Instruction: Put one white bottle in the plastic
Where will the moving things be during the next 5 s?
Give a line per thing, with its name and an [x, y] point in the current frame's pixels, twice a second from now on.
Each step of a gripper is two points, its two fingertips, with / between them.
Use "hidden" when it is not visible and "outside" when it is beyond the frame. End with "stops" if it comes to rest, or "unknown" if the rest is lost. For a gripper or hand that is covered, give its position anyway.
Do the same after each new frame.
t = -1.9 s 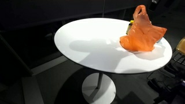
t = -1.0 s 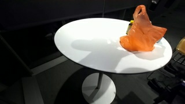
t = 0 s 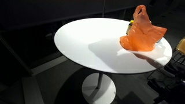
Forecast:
slim white bottle: [147, 29] [147, 29] [147, 29] [147, 29] [147, 29] [147, 29] [147, 29] [147, 29] [146, 27] [146, 22] [150, 11]
black robot gripper: [151, 6]/[167, 5] [150, 7]/[168, 7] [150, 10]/[167, 11] [150, 11]/[167, 12] [149, 12]/[166, 13] [148, 14]/[164, 15] [144, 19]/[157, 20] [146, 22]/[152, 23] [147, 20]/[151, 20] [147, 15]/[151, 15] [149, 4]/[155, 5]

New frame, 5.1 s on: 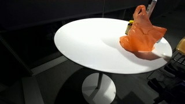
slim white bottle: [150, 9] [150, 7] [147, 7] [144, 14] [140, 21] hidden hidden hidden hidden hidden hidden
orange plastic bag: [142, 34] [142, 34] [142, 34] [141, 34] [140, 35] [136, 35] [131, 33] [131, 32] [131, 32] stops
black robot gripper: [149, 3]/[155, 3] [149, 0]/[156, 0] [145, 2]/[152, 2] [141, 11]/[147, 11] [137, 19]/[143, 20] [132, 24]/[138, 25] [129, 25]/[135, 26] [126, 22]/[138, 24] [128, 19]/[143, 20] [136, 14]/[152, 14] [145, 8]/[161, 7]

